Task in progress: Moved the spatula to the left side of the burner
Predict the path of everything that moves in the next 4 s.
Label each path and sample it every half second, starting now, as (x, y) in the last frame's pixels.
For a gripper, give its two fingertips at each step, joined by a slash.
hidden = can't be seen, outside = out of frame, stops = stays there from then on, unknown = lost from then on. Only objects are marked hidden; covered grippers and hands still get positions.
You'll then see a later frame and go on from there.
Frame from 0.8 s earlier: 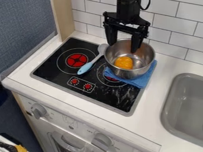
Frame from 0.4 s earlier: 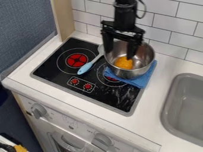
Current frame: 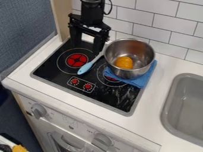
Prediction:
gray spatula with blue handle: (94, 59) (94, 59) (93, 59) (90, 49) (81, 37) (71, 37) (70, 43) (67, 48) (66, 49)
steel pot: (130, 59) (127, 58) (125, 57) (129, 60) (132, 61) stops
black robot gripper: (76, 47)/(95, 55) (75, 56)/(92, 63) (74, 66)/(89, 72) (75, 57)/(86, 61) (67, 46)/(75, 49) (58, 45)/(66, 49) (57, 52)/(66, 56) (52, 51)/(67, 56) (50, 49)/(68, 55)

